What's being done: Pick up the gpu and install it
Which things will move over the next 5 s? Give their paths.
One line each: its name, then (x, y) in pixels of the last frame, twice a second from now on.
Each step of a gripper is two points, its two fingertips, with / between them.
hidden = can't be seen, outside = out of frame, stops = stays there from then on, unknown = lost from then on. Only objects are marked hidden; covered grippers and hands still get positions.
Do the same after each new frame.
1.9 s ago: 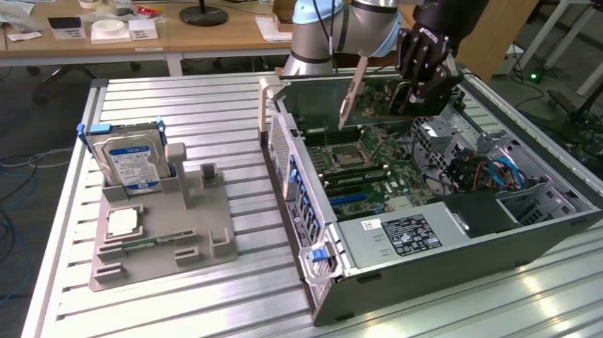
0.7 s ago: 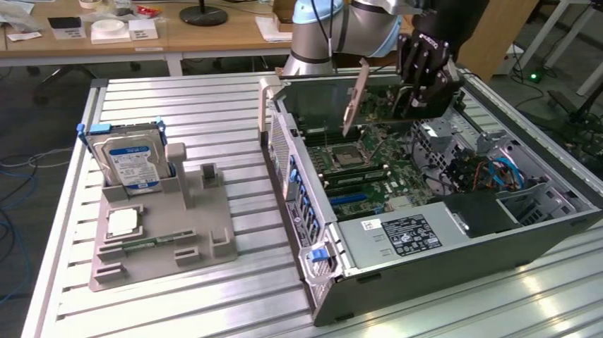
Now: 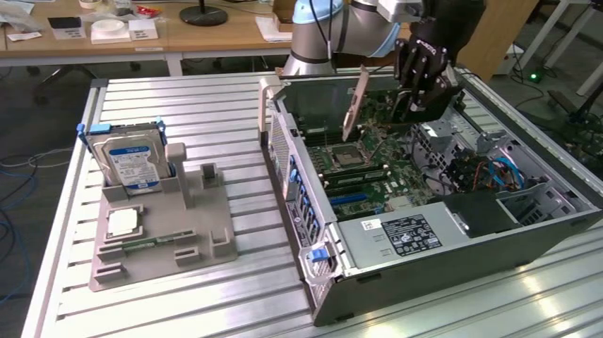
graphics card with metal bracket: (396, 107) (394, 112) (392, 116) (390, 120) (389, 124) (388, 127) (383, 131) (380, 135) (377, 139) (373, 143) (371, 146)
gripper: (400, 113)/(405, 120) (398, 117)/(403, 124) (396, 122)/(401, 129) (394, 125)/(399, 133) (393, 128)/(398, 136) (392, 131)/(397, 139) (388, 136)/(392, 143) (384, 139)/(389, 146) (381, 143)/(386, 151) (376, 147)/(381, 155) (375, 150)/(380, 158)

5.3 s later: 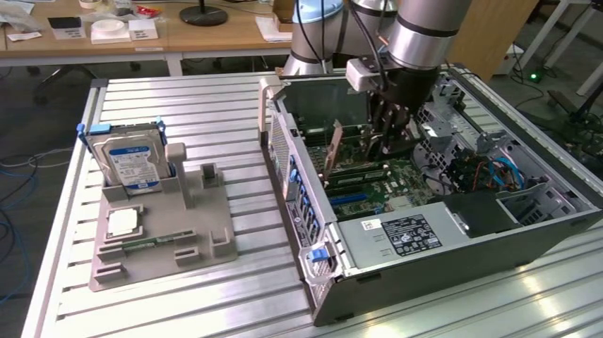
graphics card with metal bracket: (370, 148) (367, 152) (364, 156) (361, 161) (360, 163) (358, 166) (356, 168) (354, 171) (352, 174) stops
gripper: (375, 151)/(379, 159) (371, 155)/(376, 162) (370, 158)/(374, 166) (368, 164)/(372, 171) (364, 168)/(368, 175) (362, 171)/(366, 179) (362, 175)/(365, 183) (360, 178)/(363, 186) (358, 181)/(362, 189) stops

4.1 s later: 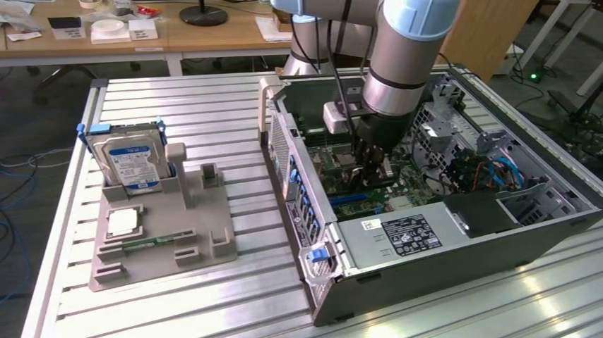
graphics card with metal bracket: (351, 175) (350, 176) (349, 178) (348, 179) (347, 180) (346, 182) stops
gripper: (358, 182)/(361, 190) (356, 183)/(359, 190) (355, 183)/(359, 191) (352, 184)/(356, 192) (351, 186)/(354, 194) stops

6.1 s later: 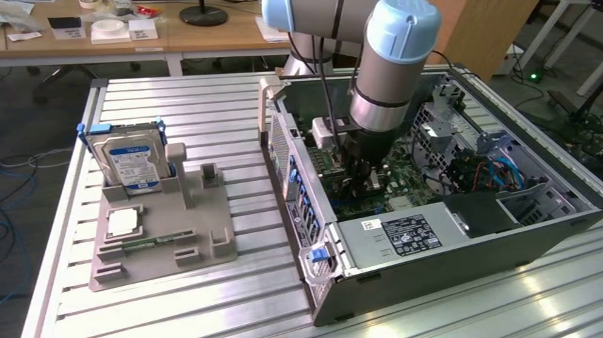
gripper: (348, 192)/(351, 200) (348, 192)/(351, 200) (348, 192)/(351, 200) (348, 192)/(351, 200) (347, 192)/(350, 200) (346, 195)/(349, 202) (346, 195)/(349, 203) (346, 195)/(349, 202) (347, 192)/(350, 201) (348, 185)/(353, 196) (351, 178)/(356, 189)

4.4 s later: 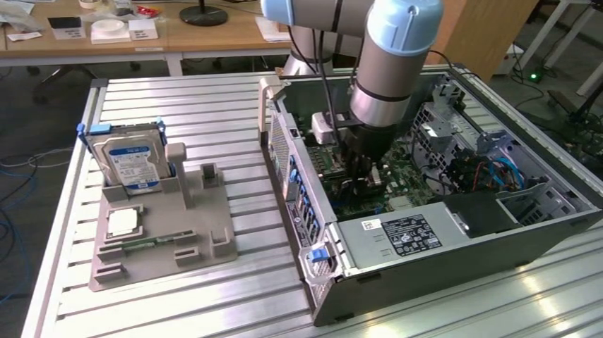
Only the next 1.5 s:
gripper: (348, 186)/(353, 198) (351, 179)/(356, 190) (353, 171)/(358, 183) (354, 168)/(360, 179)

